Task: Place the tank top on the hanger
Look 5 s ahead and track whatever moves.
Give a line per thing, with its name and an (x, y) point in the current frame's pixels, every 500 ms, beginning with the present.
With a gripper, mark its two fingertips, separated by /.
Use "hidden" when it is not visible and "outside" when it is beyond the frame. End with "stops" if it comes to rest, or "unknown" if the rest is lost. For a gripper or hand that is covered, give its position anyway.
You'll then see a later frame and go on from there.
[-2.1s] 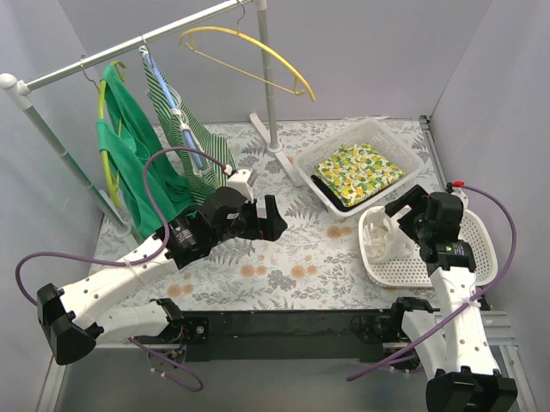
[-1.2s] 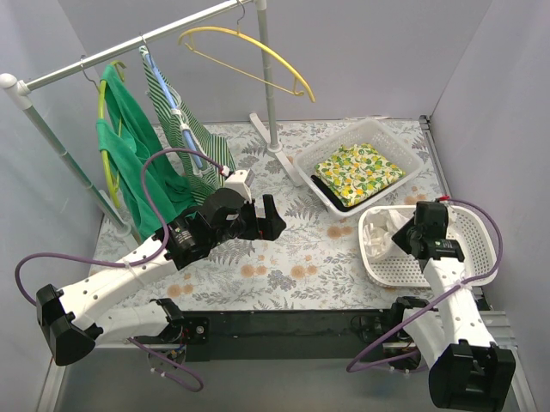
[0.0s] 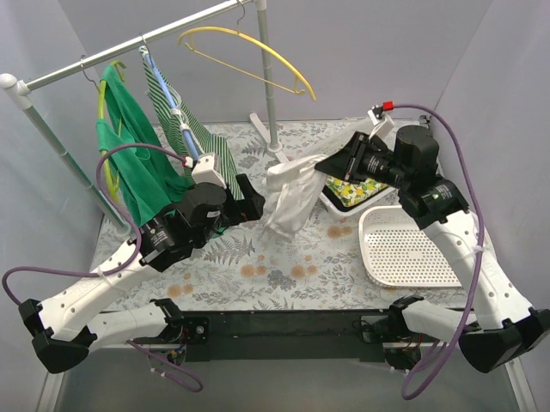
white tank top: (295, 193) (291, 245) (291, 247) (291, 247) (291, 247) (291, 247) (291, 247) (291, 247) (293, 237) (299, 215) (294, 198)
robot's left gripper: (231, 203)/(264, 198) (226, 238)/(258, 231) (224, 269)/(250, 258) (228, 274)/(254, 263) (229, 274)/(255, 266) (230, 274)/(256, 267) (243, 276)/(261, 273) (254, 289)/(266, 290) (264, 289)/(265, 289) (266, 216)/(268, 216) (239, 135)/(241, 135)
robot's right gripper: (316, 165)/(318, 165) (296, 228)/(307, 227) (276, 269)/(282, 266) (276, 268)/(284, 266) (274, 263)/(281, 261) (279, 264)/(279, 264) (287, 248)/(287, 248) (305, 248)/(305, 248) (316, 247)/(316, 247) (340, 185)/(340, 185) (360, 122)/(360, 122)

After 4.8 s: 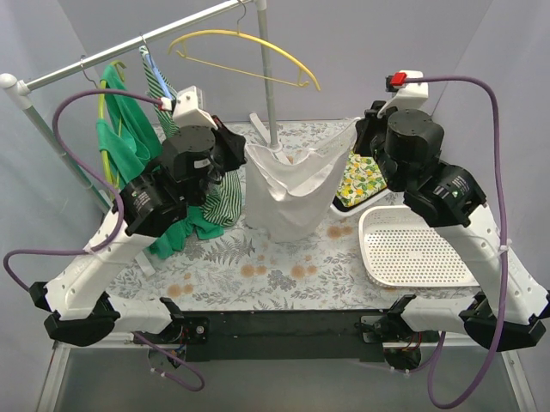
white tank top: (295, 187) (292, 219) (291, 229) stops
yellow hanger: (245, 54) (245, 53) (243, 53) (243, 53) (243, 51) (243, 52) (243, 51) (245, 56) (249, 58) (248, 58) (262, 54)
robot's left gripper: (241, 138)/(243, 137) (250, 207)/(252, 207) (246, 247)/(260, 246) (253, 229)/(274, 230) (256, 226)/(277, 227) (257, 226)/(278, 228) (256, 226)/(277, 229) (256, 224)/(277, 225) stops
robot's right gripper: (359, 122)/(359, 122) (341, 210)/(341, 210) (327, 249)/(340, 249) (321, 230)/(344, 227) (327, 96)/(353, 88) (321, 64)/(333, 56) (300, 83)/(308, 76) (293, 95)/(303, 83) (272, 85)/(290, 72) (262, 84)/(280, 74) (270, 74)/(271, 74)

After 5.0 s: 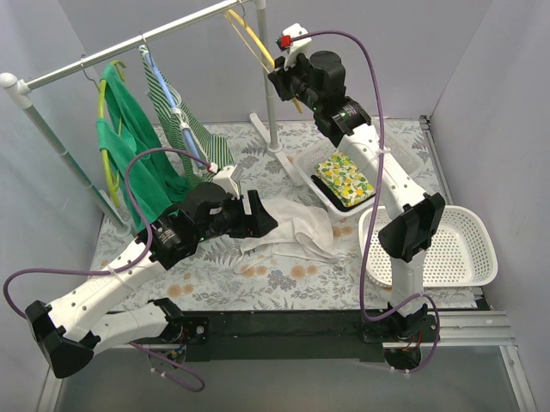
yellow hanger: (262, 54) (259, 52) (256, 51) (267, 75) (299, 142) (318, 206) (322, 243) (320, 256) (311, 253) (302, 252) (293, 250)
robot's left gripper: (255, 222)/(277, 222) (256, 222)/(277, 222) (256, 222)/(277, 222) (256, 221)/(277, 222) (252, 231)/(274, 231) (230, 260)/(252, 256) (225, 271)/(242, 265) (238, 258)/(240, 257) (244, 246)/(246, 245) (251, 237)/(253, 237) (256, 237)/(259, 236)
robot's right gripper: (270, 74)/(272, 73) (266, 75)/(268, 73) (268, 73)/(270, 72) (283, 99)/(285, 98) (319, 167)/(321, 167) (345, 235)/(347, 234) (344, 263)/(346, 262) (342, 270)/(343, 269) (331, 265)/(332, 264) (322, 264)/(323, 263) (312, 262)/(313, 261)

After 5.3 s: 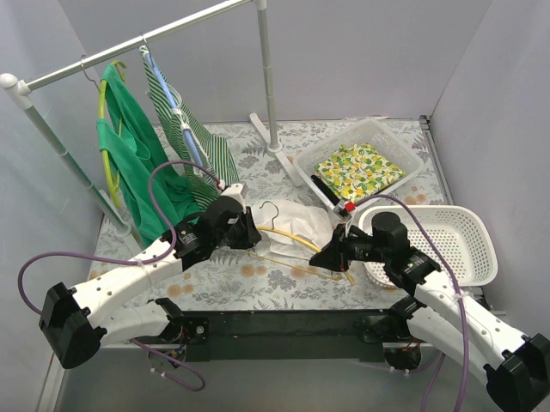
yellow hanger: (287, 248) (285, 249) (285, 249) (285, 248) (285, 248) (283, 252) (278, 255) stops
robot's left gripper: (257, 236)/(261, 237) (252, 235)/(271, 238) (264, 219)/(283, 225) (276, 221)/(284, 223) (274, 221)/(277, 221) (272, 224)/(274, 225) (268, 227)/(270, 228) stops
robot's right gripper: (309, 260)/(310, 259) (306, 261)/(307, 260) (306, 260)/(306, 259) (306, 260)/(307, 259) (306, 258)/(312, 251) (321, 236)/(336, 230) (328, 248)/(337, 246) (323, 259)/(333, 255) (326, 258)/(337, 253) (326, 262)/(335, 259) (330, 263)/(337, 260)

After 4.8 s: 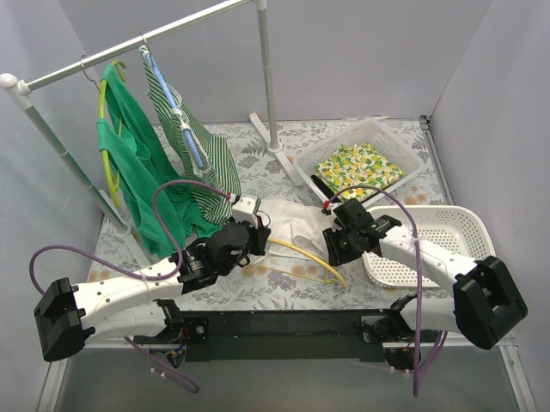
yellow hanger: (278, 256) (278, 256) (278, 256) (277, 253) (270, 243) (266, 237) (265, 236) (271, 234) (279, 227) (287, 208) (293, 198)
robot's left gripper: (268, 228)/(270, 229) (268, 228)/(270, 229) (268, 228)/(270, 229) (266, 225)/(269, 226) (256, 217)/(258, 217) (251, 215)/(254, 215) (250, 215)/(252, 214) (260, 215)/(262, 215) (279, 200)/(282, 200) (292, 171)/(295, 171) (302, 168)/(305, 169)
robot's right gripper: (330, 263)/(337, 260) (329, 260)/(336, 257) (333, 262)/(334, 261) (331, 247)/(331, 247) (339, 239)/(339, 239) (346, 240)/(346, 240) (335, 241)/(335, 241) (317, 233)/(317, 233) (321, 218)/(321, 218) (324, 204)/(335, 198) (345, 194)/(363, 180)

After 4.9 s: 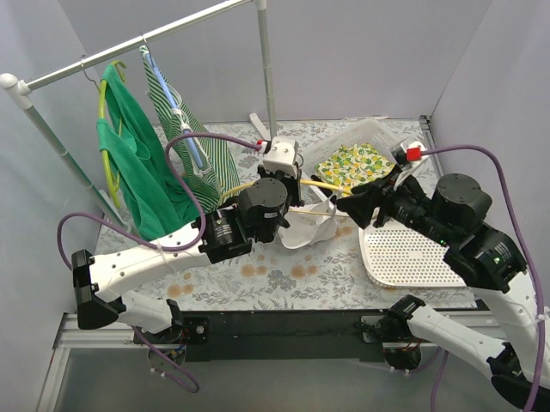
white tank top: (297, 221) (297, 222) (297, 223) (297, 224) (300, 221) (295, 218) (274, 179) (246, 124) (229, 107) (220, 101) (217, 102)
yellow hanger: (293, 197) (294, 205) (296, 209) (300, 205) (310, 195) (306, 183) (281, 138) (244, 78) (227, 57) (216, 50) (207, 53)
robot's left gripper: (298, 169)/(300, 169) (304, 173)/(307, 174) (301, 177)/(304, 179) (300, 173)/(303, 175) (287, 162)/(318, 174) (264, 156)/(304, 172) (252, 171)/(286, 190) (258, 203)/(287, 224) (251, 208)/(279, 228) (249, 206)/(278, 226) (246, 205)/(275, 225)
robot's right gripper: (336, 199)/(350, 189) (331, 190)/(349, 175) (327, 209)/(341, 193) (326, 217)/(330, 213) (337, 211)/(338, 210) (330, 204)/(332, 203) (298, 120)/(300, 118) (263, 98)/(265, 97) (245, 75)/(247, 73) (234, 77)/(235, 76) (226, 75)/(228, 74)

